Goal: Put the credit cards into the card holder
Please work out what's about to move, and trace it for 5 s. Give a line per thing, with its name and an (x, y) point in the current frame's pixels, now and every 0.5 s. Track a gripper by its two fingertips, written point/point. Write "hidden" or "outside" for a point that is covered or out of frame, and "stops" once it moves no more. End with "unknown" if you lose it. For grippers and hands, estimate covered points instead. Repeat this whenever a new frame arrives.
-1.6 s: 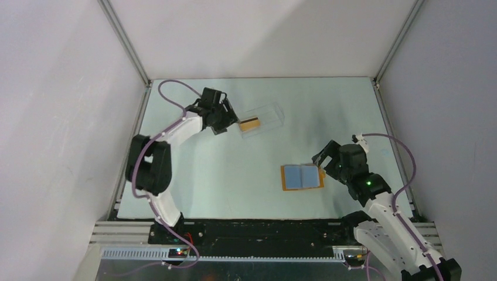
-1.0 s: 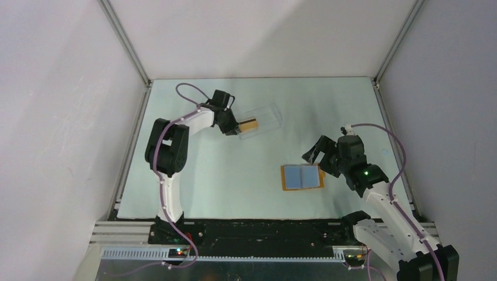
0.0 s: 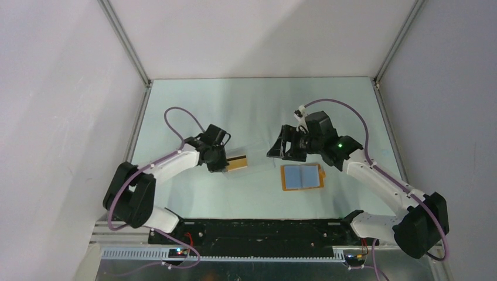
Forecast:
clear plastic tray: (249, 159) (249, 167) (250, 176) (252, 179) stops
orange card with black stripe: (237, 163) (238, 170) (238, 178) (240, 181) (242, 181) (242, 180) (242, 179) stops
robot's left gripper: (226, 170)/(226, 170) (222, 181)/(230, 178) (223, 185)/(226, 184) (230, 188)/(230, 187) (230, 188)/(235, 186) (232, 185)/(232, 185) stops
robot's right gripper: (268, 154)/(281, 157) (257, 163)/(269, 165) (256, 172)/(263, 174) (253, 172)/(260, 173) (253, 176)/(259, 177) (251, 176)/(253, 176) (250, 176)/(251, 176) (250, 174)/(253, 175) (250, 175)/(250, 175) (250, 173)/(250, 173) (245, 170)/(245, 170)

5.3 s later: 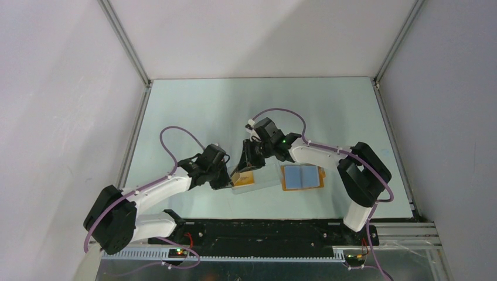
orange card with black stripe: (239, 175) (239, 176) (240, 176) (239, 174) (242, 174) (248, 178) stops
robot's left gripper: (232, 185)/(232, 185) (232, 185)/(232, 185) (232, 185)/(232, 185) (232, 184)/(232, 184) (232, 184)/(232, 184) (233, 185)/(233, 185) (233, 184)/(233, 184) (227, 171)/(237, 169) (235, 171)/(240, 170) stops
robot's right gripper: (237, 170)/(239, 171) (235, 171)/(245, 172) (241, 173)/(246, 173) (233, 172)/(238, 172) (232, 171)/(233, 171) (245, 172)/(251, 172) (258, 174)/(265, 174) (262, 175)/(262, 175) stops

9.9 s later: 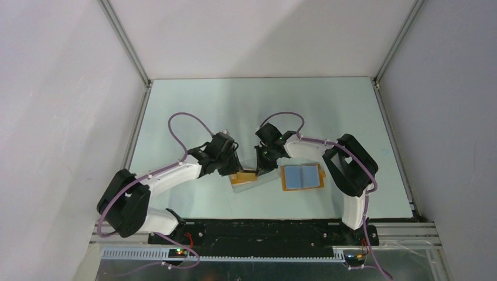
robot's left gripper: (237, 171)/(242, 169) (237, 171)/(244, 169) (238, 172)/(240, 172) (242, 171)/(246, 170) (243, 171)/(251, 169) (241, 171)/(249, 169) (243, 176)/(249, 175) (241, 178)/(247, 176) (241, 173)/(247, 171) (228, 170)/(235, 168) (228, 178)/(234, 176)

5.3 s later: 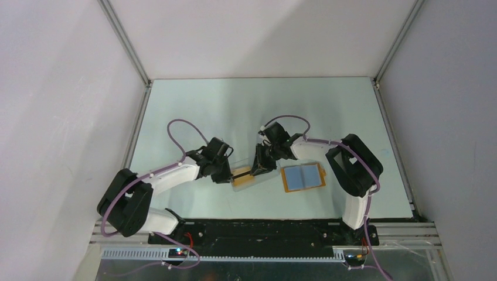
robot's right gripper: (251, 174)/(253, 175) (253, 174)/(257, 174) (250, 173)/(252, 174) (249, 173)/(253, 173) (251, 175)/(251, 175) (250, 176)/(250, 176) (247, 175)/(247, 175) (237, 173)/(239, 174) stops

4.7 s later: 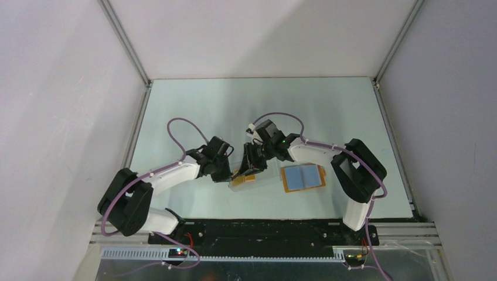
orange card with black stripe: (238, 178) (238, 177) (243, 173) (251, 173) (257, 174) (260, 176) (262, 178) (265, 177) (269, 176) stops
robot's left gripper: (232, 179)/(232, 179) (231, 179)/(231, 179) (227, 173)/(239, 169) (227, 163)/(241, 160) (232, 167)/(245, 167) (235, 170)/(246, 169) (246, 180)/(254, 179) (253, 178)/(259, 176) (259, 174)/(261, 174) (263, 175)/(263, 175) (265, 174)/(270, 172)
robot's right gripper: (239, 175)/(242, 175) (240, 174)/(240, 174) (250, 168)/(250, 168) (257, 169)/(257, 169) (260, 170)/(262, 169) (259, 171)/(265, 171) (263, 177)/(272, 177) (262, 178)/(271, 178) (263, 174)/(274, 175) (282, 161)/(294, 164) (281, 171)/(288, 173)

